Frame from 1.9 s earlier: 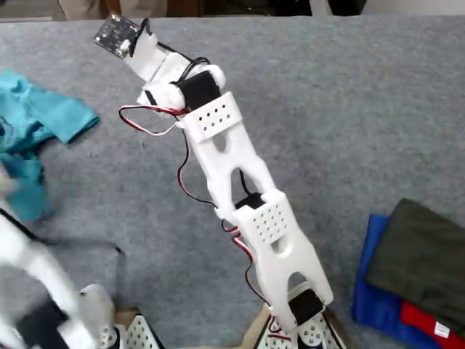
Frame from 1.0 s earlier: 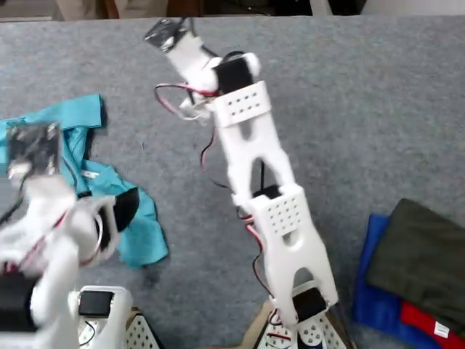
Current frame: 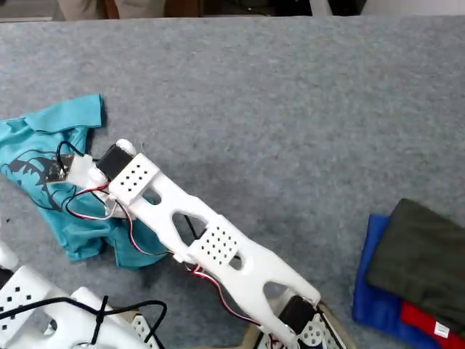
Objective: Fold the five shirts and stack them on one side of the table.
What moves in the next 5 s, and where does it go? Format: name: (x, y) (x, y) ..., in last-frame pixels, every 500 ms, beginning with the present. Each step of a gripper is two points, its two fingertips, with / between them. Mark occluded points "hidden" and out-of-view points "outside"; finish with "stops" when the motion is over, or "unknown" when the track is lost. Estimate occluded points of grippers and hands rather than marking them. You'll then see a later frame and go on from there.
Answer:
teal printed T-shirt: (64, 178) (94, 169) (169, 159) (211, 155) (212, 154) (213, 154) (213, 154) (214, 154) (215, 154) (217, 155) (219, 155)
left gripper: outside (1, 180)/(0, 200) (51, 145)/(26, 163) (100, 124)/(69, 137) (103, 109)/(79, 127) (110, 100)/(89, 122) (124, 93)/(102, 118) (125, 98)/(106, 120) (120, 106)/(106, 121) (116, 114)/(107, 122) (112, 127)/(106, 131)
right gripper: (125, 211)/(138, 196) (186, 161)/(193, 155) (287, 145)/(293, 141) (341, 153)/(348, 152) (341, 151)/(351, 150) (336, 140)/(351, 140) (333, 135)/(349, 135) (330, 131)/(346, 130) (322, 120)/(340, 118) (314, 108)/(334, 106) (296, 101)/(319, 99)

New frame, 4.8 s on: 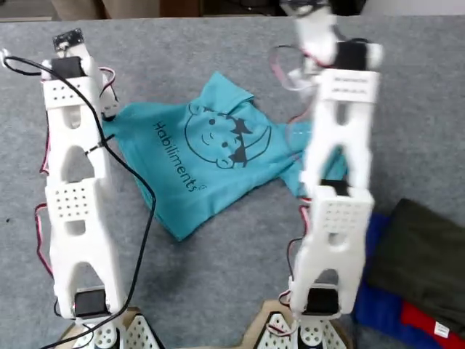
teal printed T-shirt: (218, 155) (221, 156) (224, 156) (224, 156) (224, 156) (224, 156) (224, 156) (216, 163) (206, 171) (204, 177) (205, 179)
left gripper: (113, 119)/(108, 123) (110, 139)/(105, 144) (108, 159)/(102, 164) (106, 164)/(100, 171) (108, 165)/(102, 172) (108, 166)/(102, 172) (108, 166)/(102, 172) (104, 157)/(98, 163) (98, 146)/(92, 151) (109, 174)/(103, 180) (115, 194)/(109, 200)
right gripper: (309, 102)/(331, 98) (278, 100)/(302, 99) (247, 98)/(272, 100) (245, 102)/(270, 105) (237, 99)/(261, 104) (232, 98)/(250, 103) (238, 92)/(247, 95) (268, 82)/(284, 83) (305, 70)/(330, 70) (290, 99)/(316, 99) (273, 140)/(292, 140)

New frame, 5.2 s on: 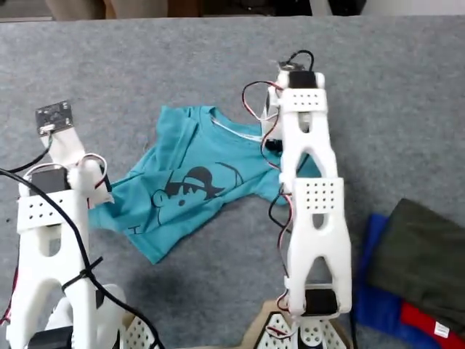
teal printed T-shirt: (205, 179) (216, 190) (222, 194) (228, 195) (229, 195) (230, 195) (230, 195) (230, 195) (230, 195) (232, 193) (238, 184)
left gripper: (113, 192)/(107, 198) (105, 186)/(100, 192) (114, 188)/(109, 194) (127, 191)/(122, 197) (131, 189)/(125, 195) (132, 186)/(126, 192) (133, 182)/(128, 188) stops
right gripper: (274, 151)/(291, 151) (311, 195)/(320, 196) (298, 175)/(311, 175) (272, 139)/(293, 138) (263, 139)/(284, 136) (258, 147)/(277, 143) (252, 155)/(270, 150) (253, 157)/(267, 153) (254, 158)/(264, 155) (256, 146)/(264, 144) (272, 102)/(280, 100)

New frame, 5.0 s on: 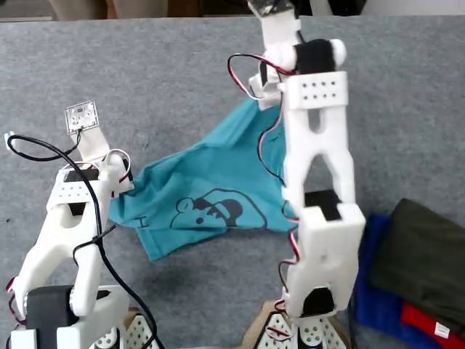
teal printed T-shirt: (238, 184) (243, 161) (243, 137) (251, 171) (243, 171) (240, 149) (234, 125) (224, 111) (222, 100) (226, 113) (231, 132)
left gripper: (134, 182)/(128, 188) (122, 131)/(116, 137) (80, 65)/(69, 70) (48, 76)/(33, 82) (17, 119)/(1, 135) (80, 95)/(68, 99) (115, 57)/(108, 60) (124, 35)/(118, 38) (126, 29)/(120, 34) (128, 54)/(121, 58) (129, 84)/(123, 88)
right gripper: (272, 102)/(280, 100) (294, 49)/(305, 47) (382, 23)/(400, 25) (460, 72)/(464, 74) (461, 65)/(464, 69) (403, 0)/(433, 0) (323, 4)/(336, 1) (314, 10)/(324, 8) (312, 17)/(322, 15) (316, 43)/(325, 40) (320, 74)/(328, 71)

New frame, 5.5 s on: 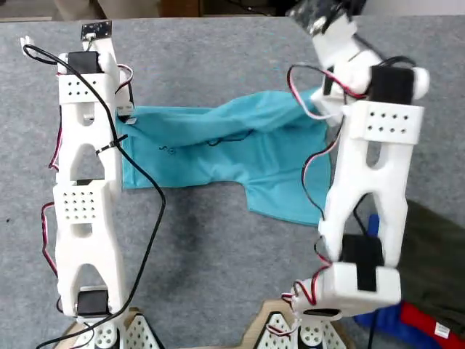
left gripper: (131, 115)/(124, 118) (135, 141)/(129, 144) (140, 167)/(134, 169) (140, 169)/(134, 171) (140, 168)/(134, 170) (140, 168)/(134, 170) (141, 168)/(132, 170) (143, 169)/(129, 170) (141, 162)/(123, 161) (136, 140)/(118, 140) (137, 120)/(127, 123)
right gripper: (325, 105)/(331, 101) (320, 137)/(326, 132) (315, 168)/(321, 163) (310, 189)/(316, 184) (309, 206)/(315, 201) (301, 215)/(308, 210) (304, 219)/(312, 213) (310, 223)/(319, 216) (315, 225)/(329, 215) (311, 197)/(332, 184) (299, 138)/(319, 126)

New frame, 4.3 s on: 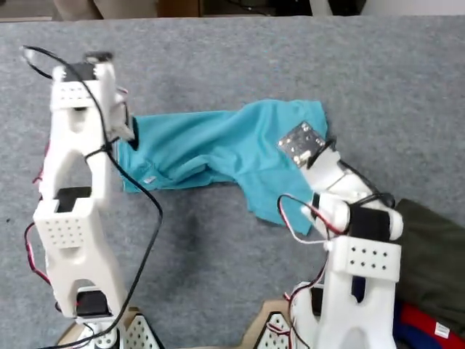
left gripper: (136, 151)/(115, 148) (136, 125)/(124, 127) (138, 120)/(129, 123) (133, 112)/(122, 115) (137, 108)/(125, 112) (158, 126)/(146, 128) (163, 145)/(152, 146) (155, 158)/(145, 158) (152, 161)/(142, 161) (148, 160)/(138, 160) (144, 159)/(133, 159)
right gripper: (318, 225)/(338, 212) (302, 154)/(322, 141) (299, 131)/(318, 122) (295, 128)/(314, 118) (302, 112)/(321, 103) (315, 105)/(334, 97) (319, 108)/(338, 101) (318, 109)/(337, 102) (318, 109)/(337, 102) (316, 110)/(335, 103) (314, 111)/(332, 103)

